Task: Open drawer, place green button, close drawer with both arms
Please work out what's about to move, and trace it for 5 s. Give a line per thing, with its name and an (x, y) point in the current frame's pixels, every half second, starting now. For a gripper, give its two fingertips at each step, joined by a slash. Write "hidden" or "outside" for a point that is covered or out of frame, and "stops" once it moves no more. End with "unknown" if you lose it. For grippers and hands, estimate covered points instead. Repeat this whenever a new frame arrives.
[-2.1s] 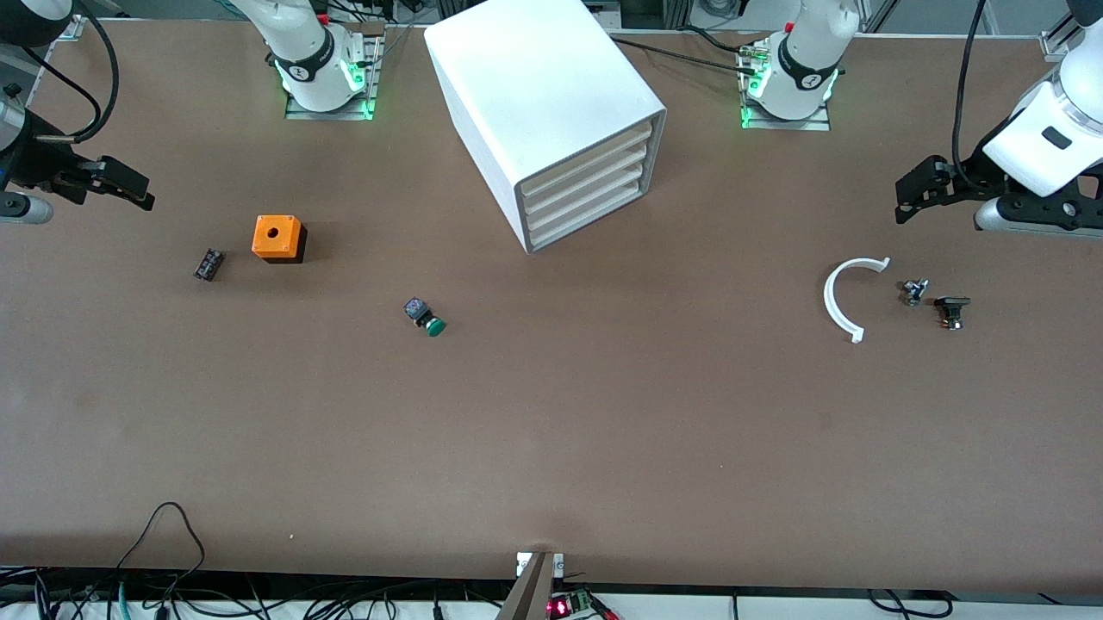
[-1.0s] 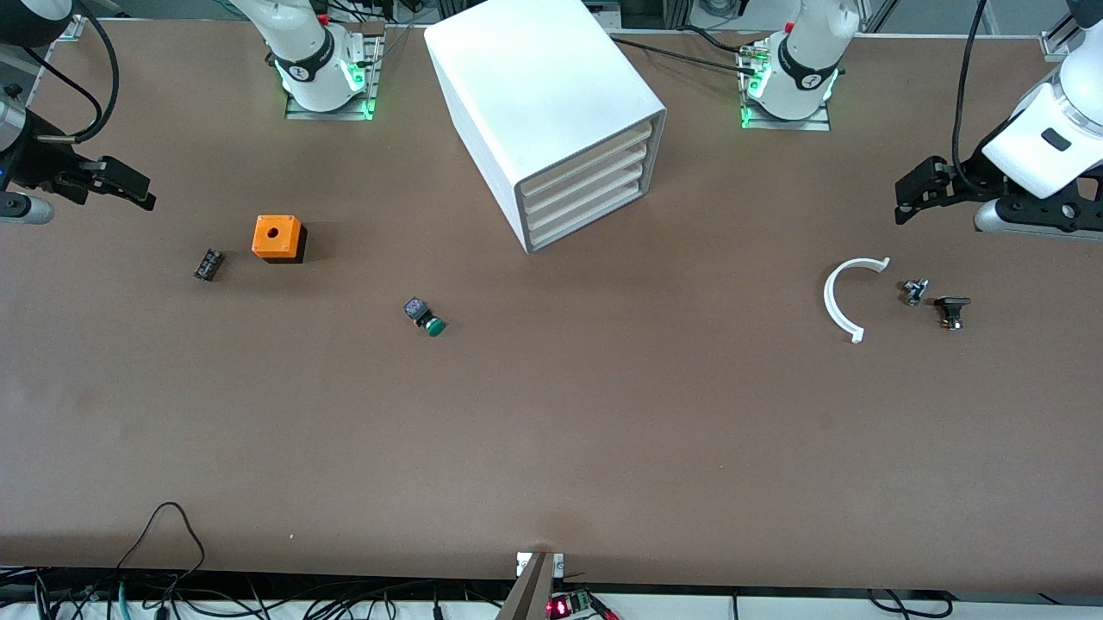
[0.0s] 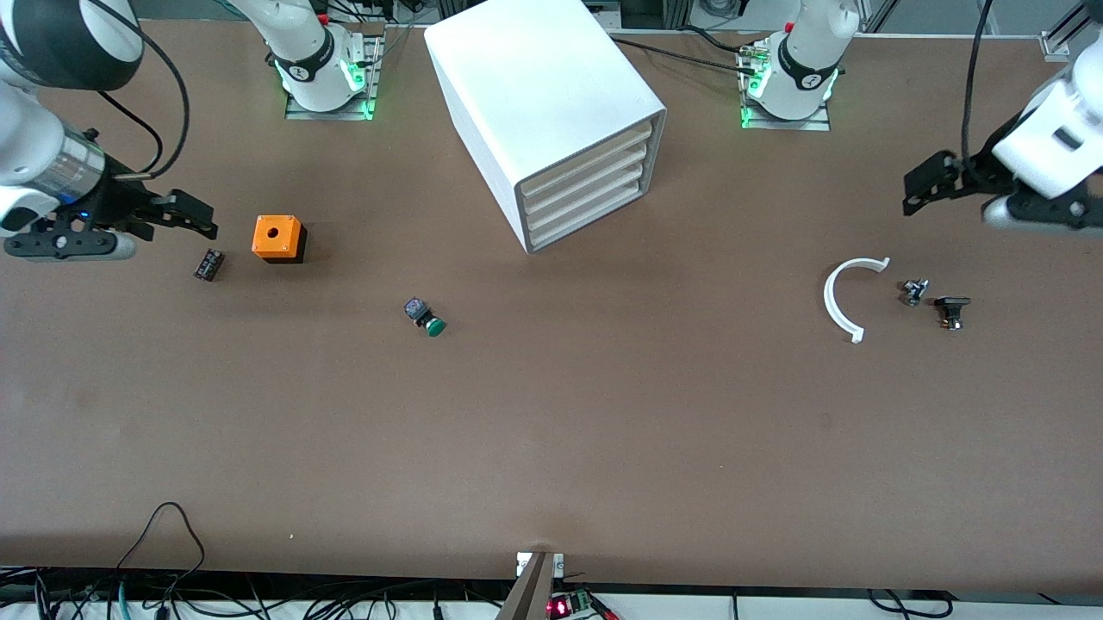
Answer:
white drawer: (564, 167) (564, 167) (564, 167) (564, 167) (564, 167) (564, 167) (564, 167) (578, 186) (595, 209) (603, 221) (611, 233)
robot's left gripper: (905, 211)/(977, 217) (831, 261)/(888, 268) (735, 275)/(778, 279) (655, 253)/(684, 256) (601, 212)/(630, 222) (594, 199)/(621, 208) (592, 189)/(615, 198) (606, 206)/(615, 210) (658, 270)/(668, 273) (723, 324)/(747, 331) (863, 281)/(904, 301)
robot's right gripper: (154, 236)/(213, 234) (219, 268)/(276, 260) (266, 295)/(320, 283) (309, 317)/(358, 299) (360, 323)/(402, 296) (388, 320)/(425, 292) (394, 319)/(430, 292) (396, 319)/(431, 292) (405, 319)/(427, 301) (407, 321)/(423, 308) (396, 332)/(413, 320)

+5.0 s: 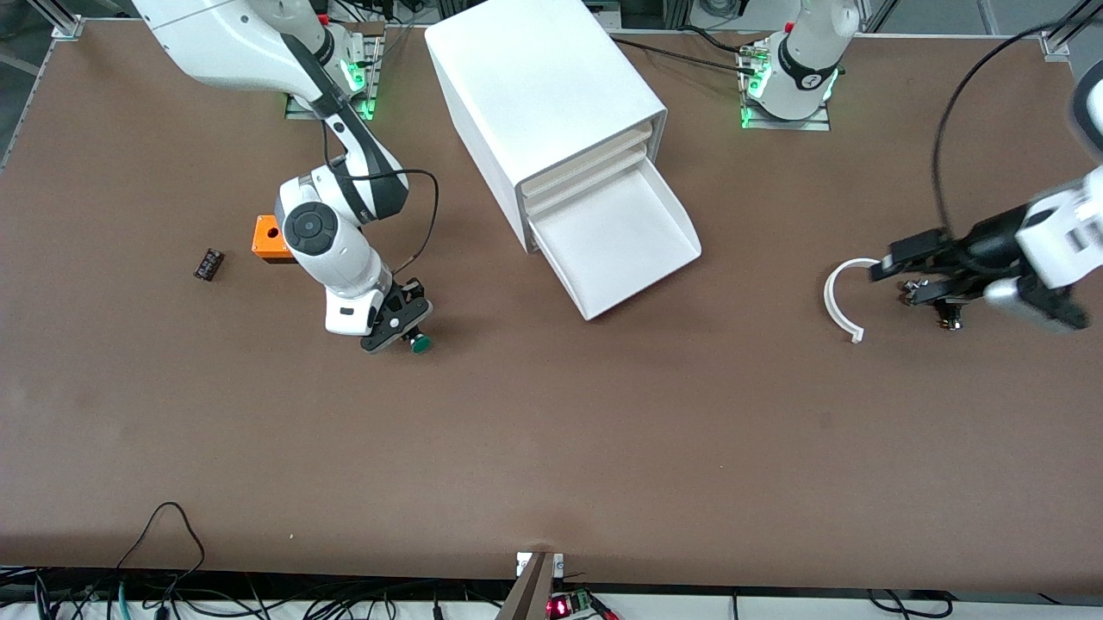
green push button: (414, 336) (398, 350) (486, 309) (557, 261) (574, 265) (590, 271) stops
robot's left gripper: (875, 274)/(919, 294) (923, 227)/(992, 234) (904, 215)/(974, 216) (910, 203)/(979, 201) stops
robot's right gripper: (395, 333)/(411, 321) (379, 345)/(398, 331) (463, 312)/(478, 292) (531, 272)/(540, 250) (578, 266)/(580, 243) (589, 262)/(587, 239) (588, 269)/(585, 235) (587, 272)/(585, 232) (567, 297)/(579, 249) (453, 356)/(496, 308) (350, 366)/(413, 348)

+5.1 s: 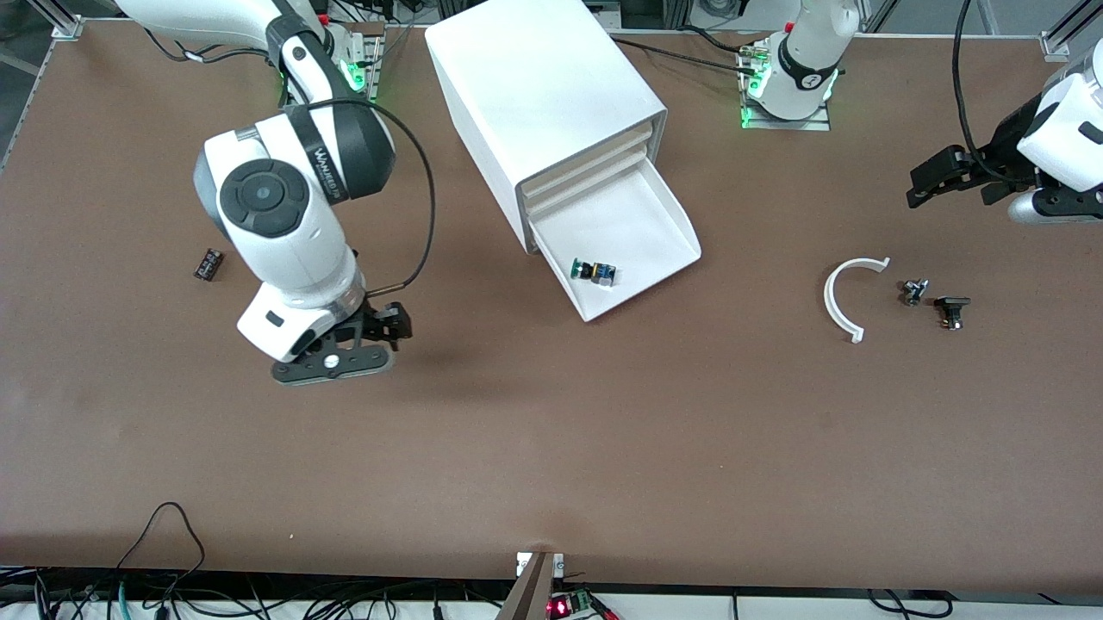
green push button: (593, 272) (593, 272) (593, 272) (593, 272) (593, 272) (590, 264) (568, 232) (550, 206) stops
white drawer: (612, 234) (612, 234) (612, 234) (612, 234) (612, 234) (608, 226) (585, 196) (567, 171) stops
robot's left gripper: (911, 202)/(979, 199) (902, 216)/(970, 214) (844, 291)/(903, 286) (708, 339)/(754, 325) (662, 345)/(701, 328) (630, 298)/(671, 285) (608, 248)/(648, 235) (593, 222)/(634, 211) (594, 219)/(635, 209) (670, 292)/(709, 270) (762, 276)/(812, 258)
robot's right gripper: (329, 356)/(393, 346) (225, 321)/(288, 333) (115, 296)/(182, 308) (55, 263)/(127, 269) (61, 240)/(133, 241) (75, 244)/(142, 245) (85, 232)/(150, 233) (81, 212)/(145, 218) stops

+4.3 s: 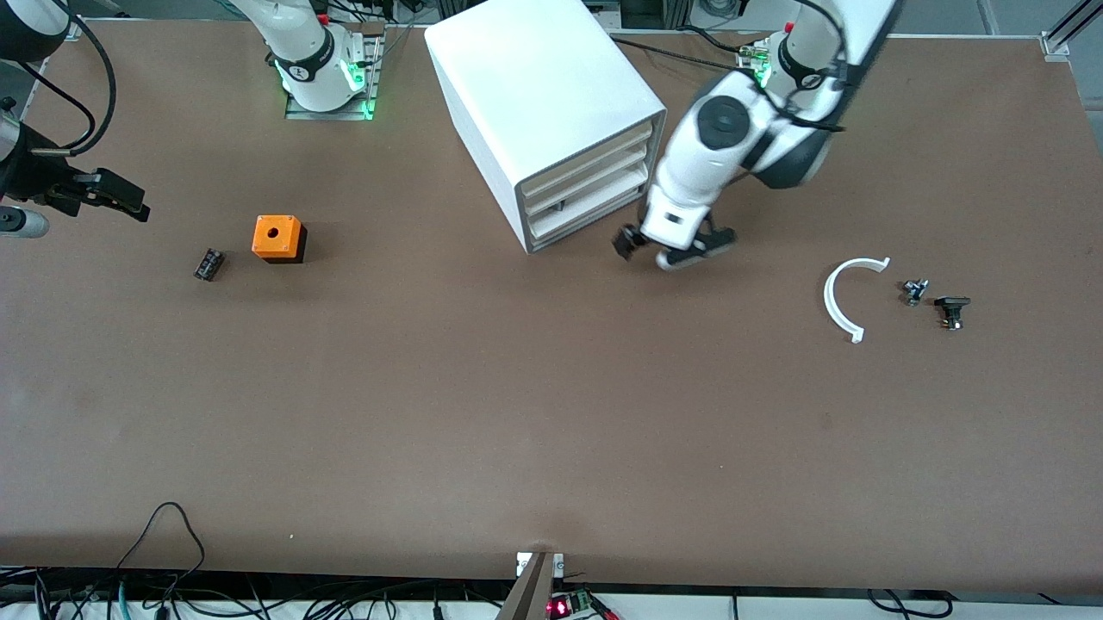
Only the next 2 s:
robot's left gripper: (623, 253)/(665, 237) (722, 296)/(766, 276) (857, 229)/(918, 214) (918, 208)/(981, 190) (913, 216)/(978, 209)

